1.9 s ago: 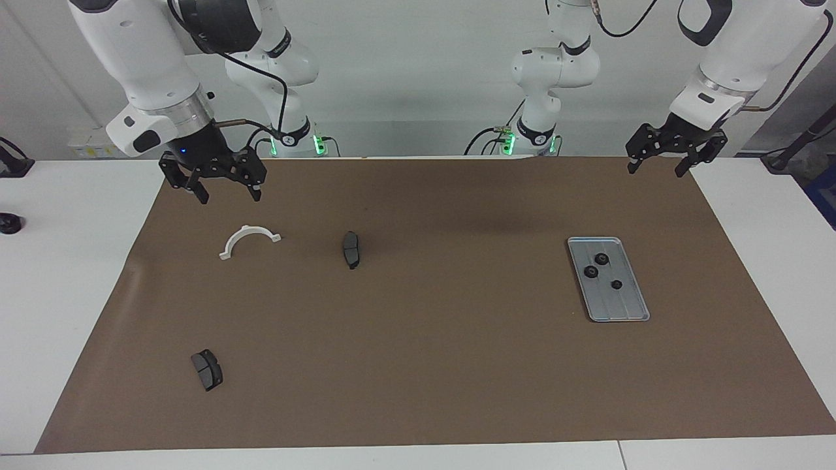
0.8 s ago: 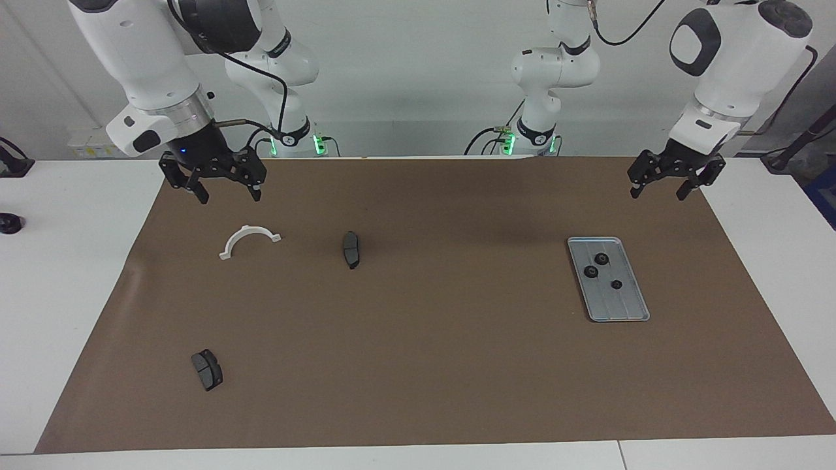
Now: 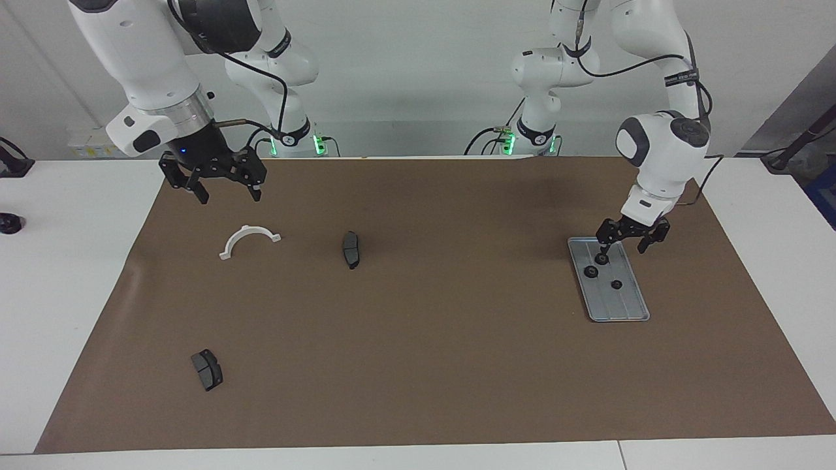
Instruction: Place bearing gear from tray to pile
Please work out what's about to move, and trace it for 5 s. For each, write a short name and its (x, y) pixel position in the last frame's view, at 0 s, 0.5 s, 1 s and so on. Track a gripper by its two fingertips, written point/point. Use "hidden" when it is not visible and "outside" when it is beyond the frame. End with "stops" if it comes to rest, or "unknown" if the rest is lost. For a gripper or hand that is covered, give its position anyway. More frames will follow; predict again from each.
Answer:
black bearing gear: (601, 259) (601, 259) (601, 259) (601, 259) (589, 258) (549, 259) (461, 277) (433, 290) stops
robot's left gripper: (604, 252)/(639, 251) (599, 263)/(622, 262) (594, 264)/(615, 263) (598, 265)/(609, 264) (607, 259)/(618, 258) (568, 260)/(580, 257) (455, 281)/(466, 277) (428, 297)/(438, 293) (428, 300)/(450, 291) (529, 291)/(557, 273) (595, 293)/(620, 276)

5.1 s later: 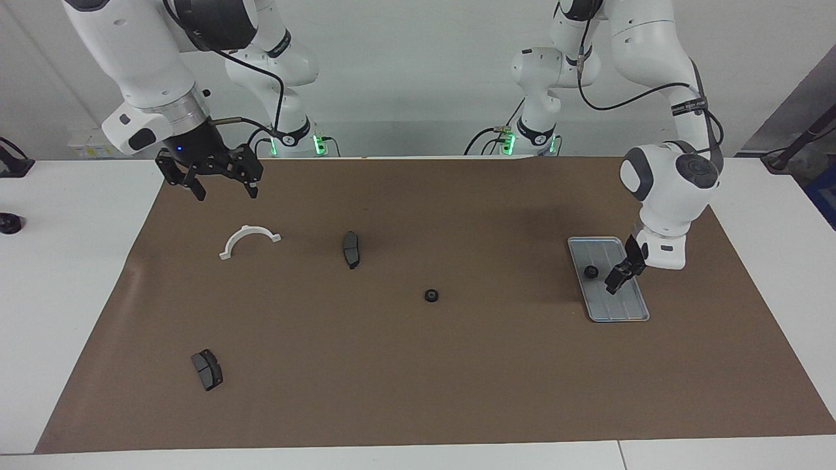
small black bearing gear: (617, 285) (616, 285) (611, 288) (621, 275) (630, 262) (628, 242) stops
robot's left gripper: (608, 292)/(631, 274) (614, 293)/(633, 278) (610, 294)/(622, 283) (614, 291)/(619, 286) (628, 267)/(634, 263) (627, 243)/(634, 238) stops
robot's right gripper: (206, 197)/(254, 195) (205, 199)/(253, 197) (236, 205)/(285, 201) (316, 236)/(363, 232) (398, 275)/(440, 269) (422, 303)/(460, 299) (412, 302)/(448, 301) (408, 294)/(443, 295) (416, 296)/(441, 297) stops

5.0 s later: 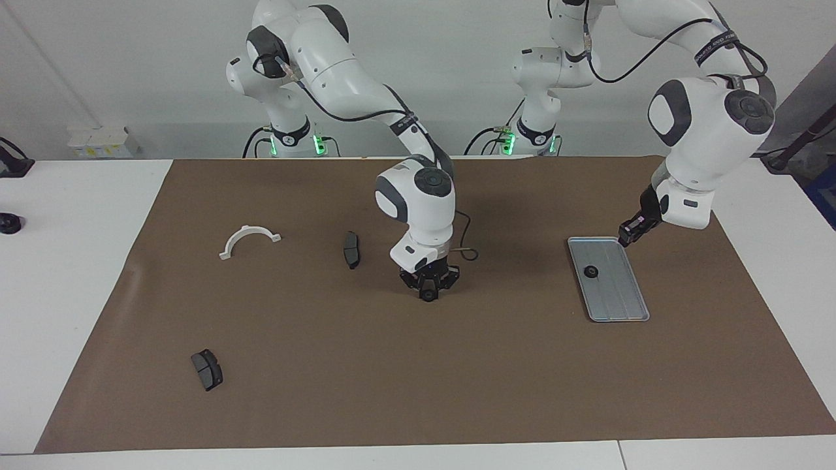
black bearing gear: (428, 294) (391, 309) (336, 330) (249, 337) (215, 324) (225, 316) stops
small black bearing gear: (623, 240) (575, 248) (505, 259) (445, 281) (429, 294) stops
robot's left gripper: (623, 244)/(630, 239) (613, 247)/(621, 243) (509, 263)/(515, 259) (440, 286)/(446, 282) (427, 298)/(434, 294) (466, 292)/(485, 269) (586, 268)/(603, 244) (597, 277)/(610, 255) (591, 276)/(601, 261) (587, 279)/(595, 266) (593, 279)/(599, 271)
robot's right gripper: (420, 296)/(435, 296) (411, 302)/(425, 302) (330, 329)/(345, 331) (236, 335)/(250, 339) (207, 321)/(219, 326) (214, 308)/(236, 318) (262, 319)/(300, 326) (365, 312)/(404, 308) (413, 295)/(448, 288) (414, 300)/(442, 294) (419, 299)/(441, 295)

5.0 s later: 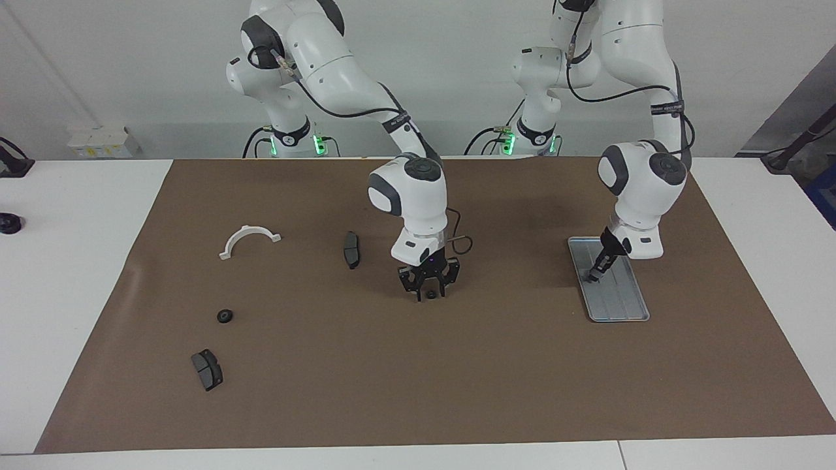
small black bearing gear: (431, 294) (431, 294) (430, 295) (405, 314) (332, 352) (258, 381) (246, 388) stops
black bearing gear: (594, 274) (606, 265) (602, 249) (588, 242) (529, 248) (452, 267) (420, 289) (422, 297) stops
robot's left gripper: (595, 278)/(600, 270) (608, 257)/(615, 248) (600, 254)/(607, 246) (593, 243)/(602, 235) (537, 254)/(548, 248) (435, 272)/(445, 266) (415, 295)/(425, 289) (418, 303)/(427, 296) (422, 301)/(444, 281) (520, 269)/(546, 250) (583, 250)/(622, 248)
robot's right gripper: (419, 299)/(440, 295) (422, 298)/(436, 296) (424, 299)/(433, 297) (406, 314)/(415, 313) (320, 359)/(330, 359) (242, 385)/(252, 385) (229, 383)/(263, 384) (277, 376)/(315, 375) (308, 371)/(345, 368) (392, 340)/(425, 332) (417, 310)/(445, 302)

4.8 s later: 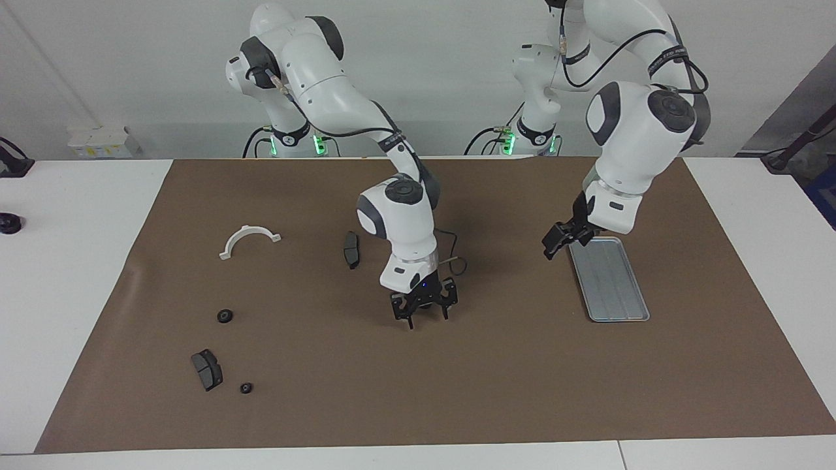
black bearing gear: (425, 302) (425, 302) (424, 302) (399, 319) (292, 354) (274, 349) (277, 345) (281, 341) stops
robot's left gripper: (564, 252)/(599, 245) (627, 245)/(666, 245) (646, 203)/(689, 208) (610, 192)/(653, 197) (603, 191)/(645, 195) (615, 179)/(659, 181) (619, 176)/(663, 178) stops
robot's right gripper: (418, 317)/(447, 308) (416, 304)/(436, 299) (417, 303)/(430, 300) (375, 328)/(389, 326) (284, 352)/(299, 352) (268, 345)/(283, 345) (271, 333)/(292, 333) (250, 301)/(292, 304) (247, 257)/(292, 258) (208, 221)/(255, 223) (202, 206)/(250, 208)

